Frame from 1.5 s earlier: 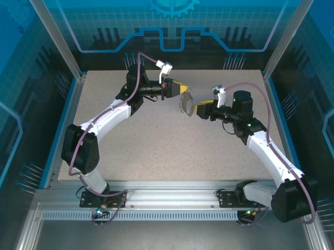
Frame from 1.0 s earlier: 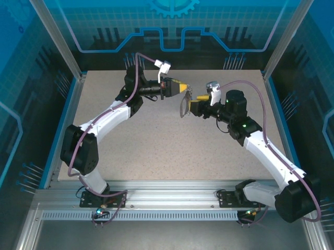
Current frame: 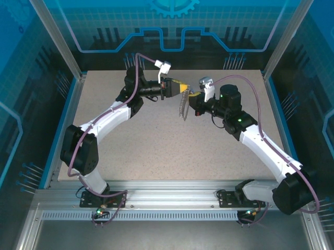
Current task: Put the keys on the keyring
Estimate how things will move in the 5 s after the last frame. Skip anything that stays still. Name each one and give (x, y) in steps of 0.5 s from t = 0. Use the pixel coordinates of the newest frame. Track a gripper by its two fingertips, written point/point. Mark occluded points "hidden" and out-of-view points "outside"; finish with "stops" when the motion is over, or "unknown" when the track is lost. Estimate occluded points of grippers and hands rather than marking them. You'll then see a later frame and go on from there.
robot's right gripper: (188, 97)/(188, 96) (184, 99)/(185, 98) (181, 99)/(181, 99) (178, 99)/(179, 99) (182, 99)/(183, 99) (188, 102)/(188, 102) (191, 101)/(191, 101) (189, 98)/(190, 98) (190, 101)/(191, 101) (192, 99)/(193, 99) (189, 98)/(190, 97)

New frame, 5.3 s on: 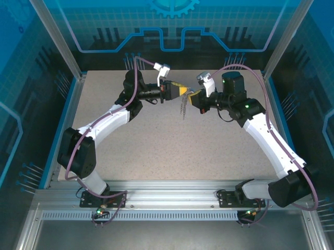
metal key holder with rings: (184, 103) (186, 104) (185, 104) (186, 105) (187, 104) (184, 97) (180, 88) (178, 91) (182, 101) (185, 109) (186, 111)
key with blue tag: (190, 91) (192, 89) (191, 90) (192, 89) (195, 87) (190, 82) (184, 76) hidden hidden hidden hidden
robot's left gripper: (186, 89)/(186, 89) (187, 90)/(187, 90) (187, 90)/(187, 90) (187, 90)/(187, 90) (187, 89)/(187, 90) (179, 88)/(182, 92) (166, 89)/(169, 91) (164, 90)/(168, 91) (165, 92)/(169, 94) (166, 97)/(170, 98) (166, 97)/(172, 100)
robot's right gripper: (189, 98)/(189, 97) (192, 96)/(192, 96) (190, 97)/(190, 97) (189, 97)/(190, 97) (192, 95)/(193, 95) (194, 93)/(194, 93) (184, 81)/(184, 81) (185, 89)/(185, 89) (191, 108)/(192, 108) (194, 126)/(195, 126) (198, 121)/(212, 120)

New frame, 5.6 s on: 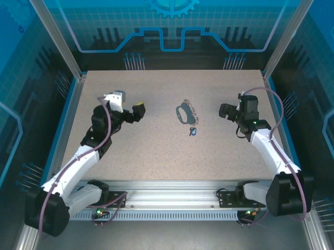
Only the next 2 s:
robot's left gripper: (125, 99)/(142, 102) (104, 119)/(122, 118) (107, 119)/(124, 118) (110, 115)/(126, 115) (110, 116)/(127, 116)
robot's right gripper: (224, 108)/(243, 113) (229, 114)/(247, 117) (222, 116)/(239, 116) (218, 118)/(235, 116) (216, 117)/(234, 115)

